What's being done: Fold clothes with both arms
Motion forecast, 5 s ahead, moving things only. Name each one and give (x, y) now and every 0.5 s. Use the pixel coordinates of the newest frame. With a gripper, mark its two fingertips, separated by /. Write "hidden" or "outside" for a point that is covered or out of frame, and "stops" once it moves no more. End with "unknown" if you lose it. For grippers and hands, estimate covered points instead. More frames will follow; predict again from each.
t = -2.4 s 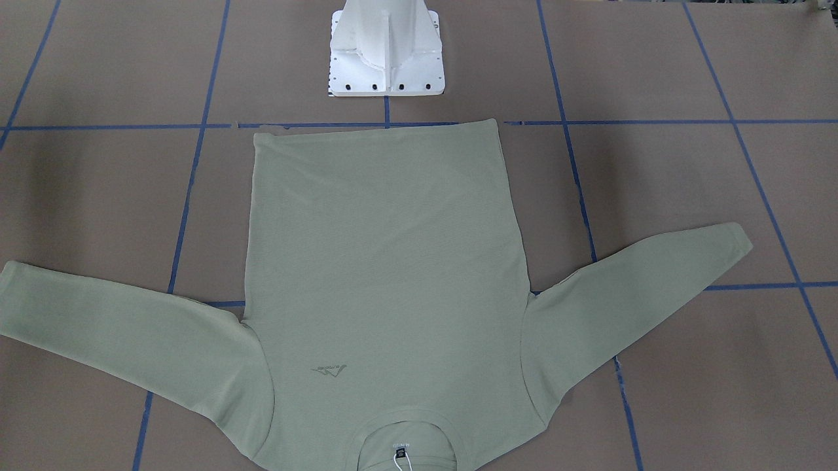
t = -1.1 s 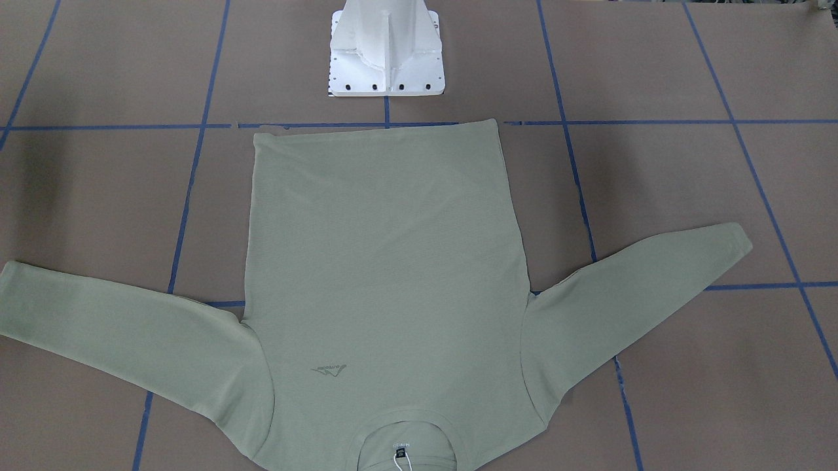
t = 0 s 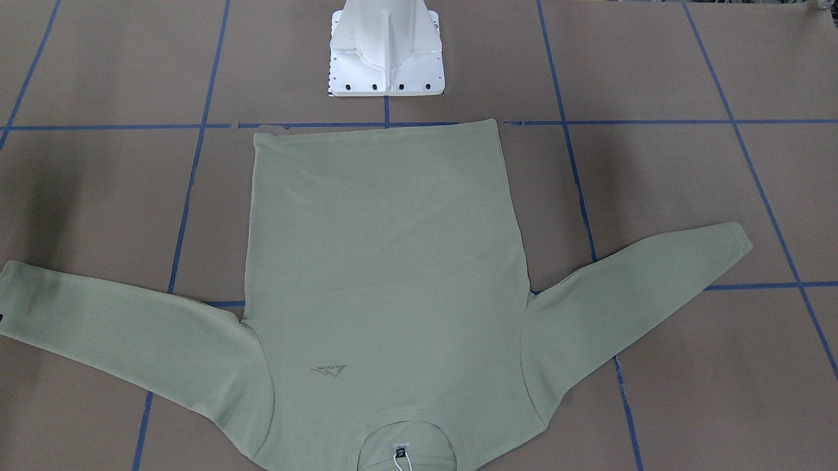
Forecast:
green long-sleeve shirt: (382, 307) (382, 307) (382, 307) (382, 307) (382, 307) (388, 308) (398, 308) (409, 309) (418, 307) stops
robot's left gripper: outside outside outside outside outside outside outside outside outside outside outside/(816, 202)
robot's right gripper: outside outside outside outside outside (6, 311)/(4, 310) (139, 281)/(138, 281) (331, 269)/(329, 269) (463, 266)/(461, 266) (512, 261)/(509, 261) (545, 258)/(512, 259)

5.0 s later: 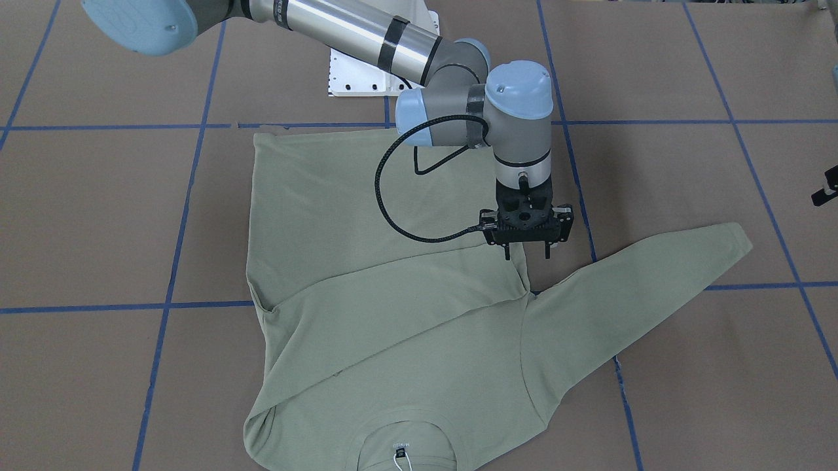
green long-sleeve shirt: (422, 306) (422, 306) (422, 306) (422, 306) (422, 306) (420, 306) (414, 306) (409, 306) (403, 306) (395, 305) (395, 305)
robot's left gripper: outside/(816, 202) (813, 232)/(772, 223) (781, 256)/(746, 253) (774, 251)/(743, 250) (758, 246)/(730, 244) (747, 242)/(727, 241) (729, 240)/(728, 239) (660, 224)/(659, 224) (473, 243)/(472, 243) (309, 311)/(308, 311) (264, 318)/(242, 321)
robot's right gripper: (544, 258)/(512, 259) (562, 244)/(506, 248) (496, 245)/(443, 248) (483, 248)/(430, 250) (389, 262)/(336, 265) (348, 268)/(295, 271) (343, 267)/(290, 270) (262, 277)/(208, 280) (141, 298)/(86, 302) (97, 301)/(41, 302) (91, 293)/(36, 293)

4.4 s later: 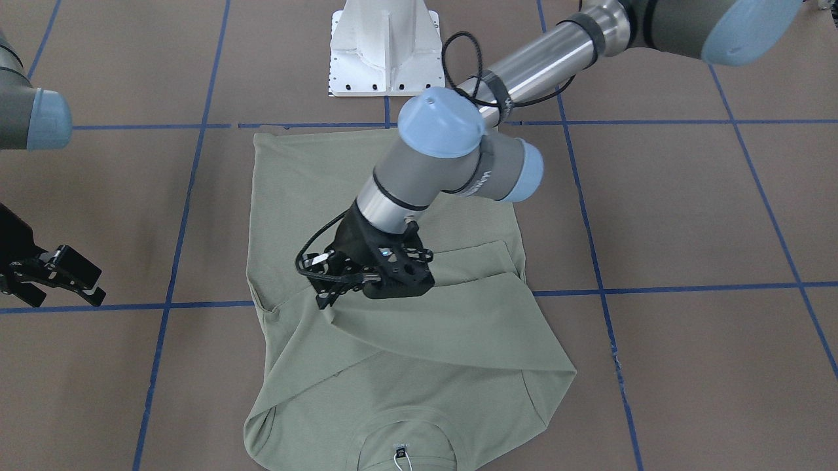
robot's left gripper: (322, 305)/(321, 305) (264, 323)/(250, 325) (331, 242)/(282, 241) (409, 203)/(368, 197) (423, 205)/(384, 201) (424, 206)/(385, 202) (424, 207)/(386, 203) (424, 207)/(386, 204) (426, 208)/(388, 204) (442, 204)/(408, 204) (462, 155)/(431, 157)
robot's right gripper: (99, 301)/(43, 303) (90, 294)/(34, 295) (164, 265)/(114, 263) (267, 192)/(227, 186) (284, 152)/(248, 146) (281, 146)/(252, 139) (274, 146)/(249, 140) (268, 145)/(245, 138) (260, 140)/(259, 140) (260, 130)/(260, 130) (255, 116)/(254, 115)

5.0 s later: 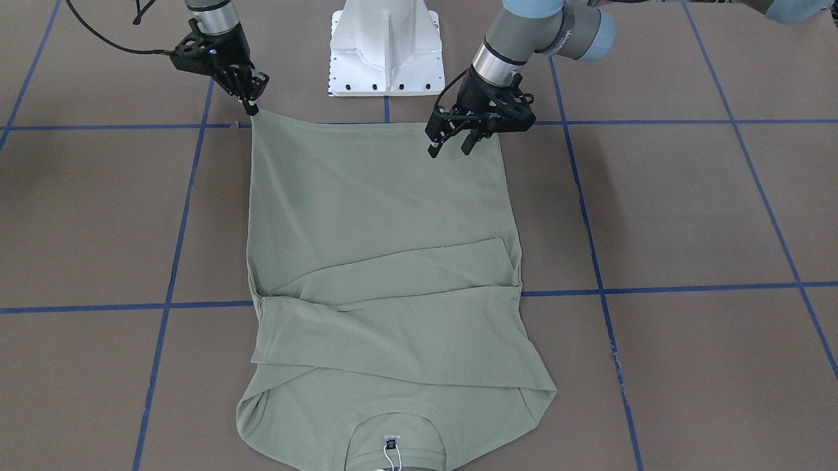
green long-sleeve shirt: (388, 296) (387, 295) (387, 294) (386, 293) (386, 293) (386, 287) (389, 248) (390, 254) (392, 268) (396, 284) (400, 299)
robot's left gripper: (462, 155)/(431, 157) (485, 135)/(456, 139) (497, 125)/(470, 130) (499, 121)/(474, 126) (490, 121)/(483, 123) (492, 107)/(492, 107) (491, 58)/(491, 58) (490, 52)/(490, 52) (511, 148)/(510, 148) (560, 261)/(559, 261) (570, 312)/(569, 312)
robot's right gripper: (255, 116)/(254, 115) (253, 113)/(253, 113) (253, 113)/(252, 113) (253, 113)/(253, 113) (254, 113)/(253, 113) (255, 110)/(254, 110) (249, 83)/(248, 82) (241, 87)/(241, 87) (252, 180)/(252, 179) (237, 305)/(236, 305) (244, 375)/(243, 374)

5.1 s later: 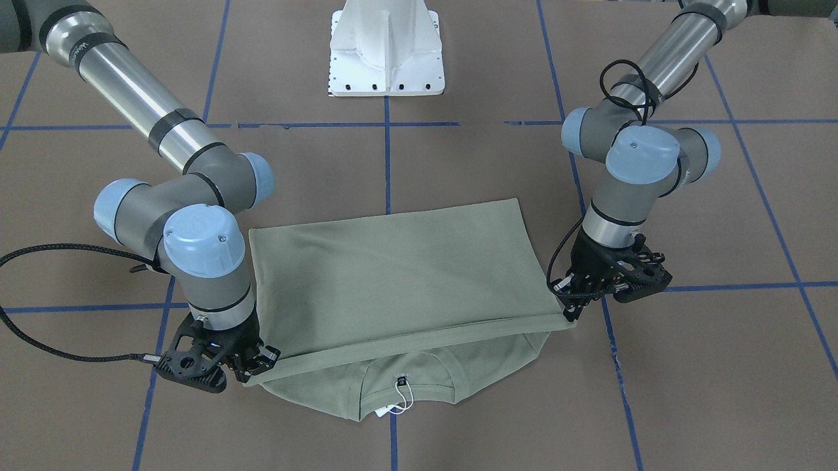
green long-sleeve shirt: (401, 304) (401, 304) (401, 304) (401, 304) (401, 304) (396, 297) (377, 275) (359, 251) (336, 208) (329, 194) (329, 194)
robot's left gripper: (570, 318)/(569, 318) (572, 325)/(566, 327) (572, 323)/(557, 327) (573, 321)/(556, 326) (574, 321)/(557, 325) (574, 321)/(558, 325) (572, 319)/(555, 324) (555, 297)/(538, 300) (526, 239)/(509, 240) (477, 188)/(450, 193) (472, 185)/(448, 193)
robot's right gripper: (245, 379)/(244, 378) (251, 380)/(248, 379) (264, 324)/(237, 318) (268, 262)/(243, 252) (267, 252)/(245, 242) (258, 245)/(249, 241) (247, 217)/(246, 217) (260, 123)/(259, 123) (276, 50)/(274, 49) (281, 70)/(253, 61) (271, 98)/(241, 86)

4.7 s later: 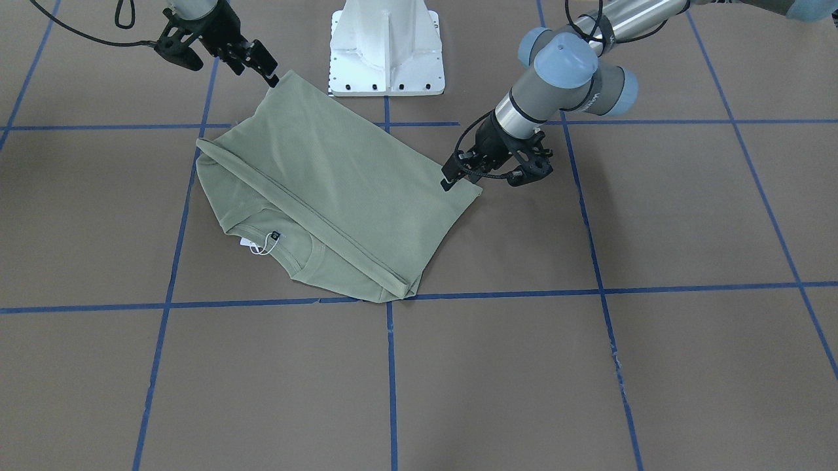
green long-sleeve shirt: (329, 194) (329, 194) (329, 194) (337, 199) (359, 223) (391, 264) (396, 272) (400, 280) stops
robot's left gripper: (470, 183)/(444, 189) (476, 188)/(453, 197) (480, 190)/(458, 199) (475, 197)/(472, 199) (500, 250)/(499, 251) (504, 375)/(503, 376) (500, 355)/(491, 361) (531, 279)/(508, 288) stops
robot's right gripper: (276, 87)/(244, 76) (273, 101)/(242, 89) (278, 104)/(247, 92) (290, 107)/(259, 95) (289, 111)/(258, 99) (276, 124)/(247, 111) (288, 138)/(258, 127) (342, 148)/(304, 145) (365, 150)/(330, 159) (355, 158)/(346, 162) (340, 161)/(339, 162)

